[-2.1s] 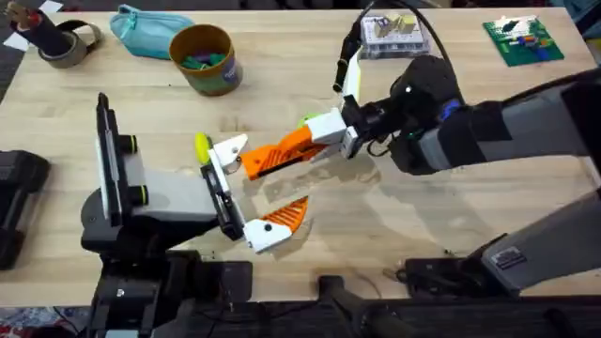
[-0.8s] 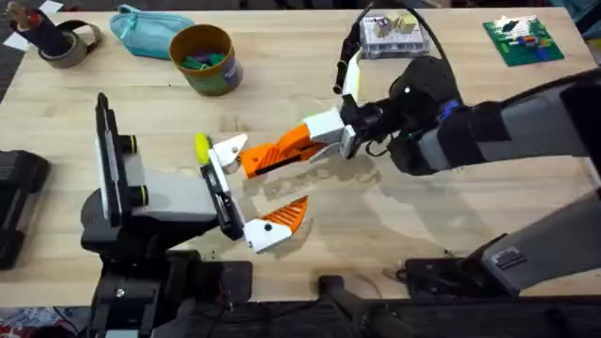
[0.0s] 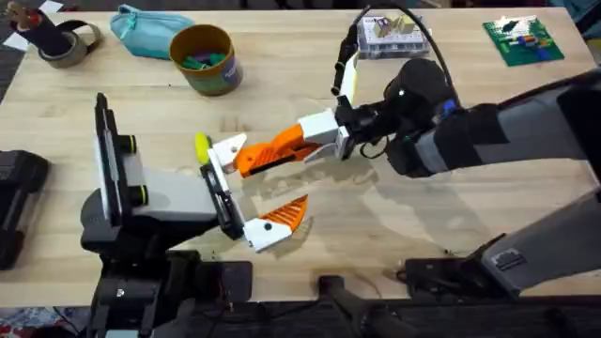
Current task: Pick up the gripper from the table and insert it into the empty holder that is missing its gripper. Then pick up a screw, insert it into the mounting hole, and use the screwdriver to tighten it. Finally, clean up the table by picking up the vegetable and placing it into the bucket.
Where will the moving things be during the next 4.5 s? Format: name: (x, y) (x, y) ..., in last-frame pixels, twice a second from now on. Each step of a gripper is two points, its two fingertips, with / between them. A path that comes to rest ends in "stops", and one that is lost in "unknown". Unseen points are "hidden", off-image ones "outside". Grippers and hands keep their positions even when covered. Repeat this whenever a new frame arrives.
orange gripper finger: (260, 158) (256, 155) (253, 153) stops
robot's right gripper: (276, 150)/(276, 150) (274, 144)/(274, 144) (260, 144)/(260, 144) (258, 142)/(258, 142) (258, 142)/(258, 142) (250, 132)/(260, 157) (252, 128)/(262, 154) (284, 55)/(283, 83) (289, 31)/(306, 54) (352, 79)/(392, 77)

